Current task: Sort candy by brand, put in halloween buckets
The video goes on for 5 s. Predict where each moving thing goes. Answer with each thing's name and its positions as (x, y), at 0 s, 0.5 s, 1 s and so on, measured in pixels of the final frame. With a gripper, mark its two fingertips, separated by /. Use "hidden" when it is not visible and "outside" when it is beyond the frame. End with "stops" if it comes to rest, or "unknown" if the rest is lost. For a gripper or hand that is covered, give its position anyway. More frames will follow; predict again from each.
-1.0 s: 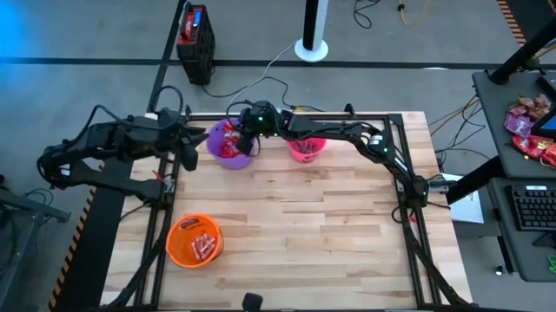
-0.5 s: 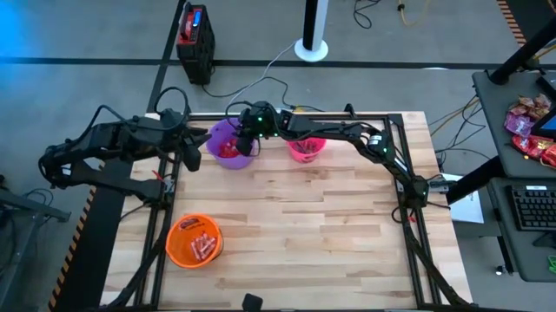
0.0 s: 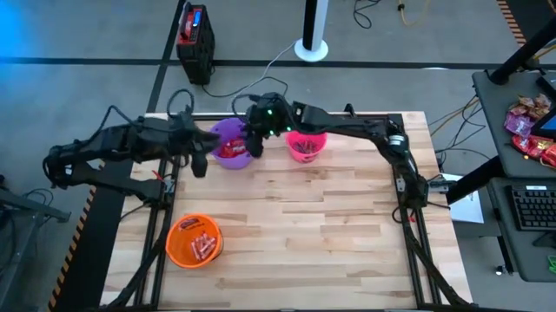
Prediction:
robot's left gripper: (219, 137)/(221, 141) (215, 150)/(214, 154) (204, 151)/(203, 155) (203, 148)/(204, 152) (216, 162)/(218, 165) stops
robot's right gripper: (238, 136)/(240, 130) (263, 154)/(265, 147) (299, 168)/(300, 160) (346, 168)/(346, 161) (363, 175)/(363, 167) (362, 185)/(361, 176) stops

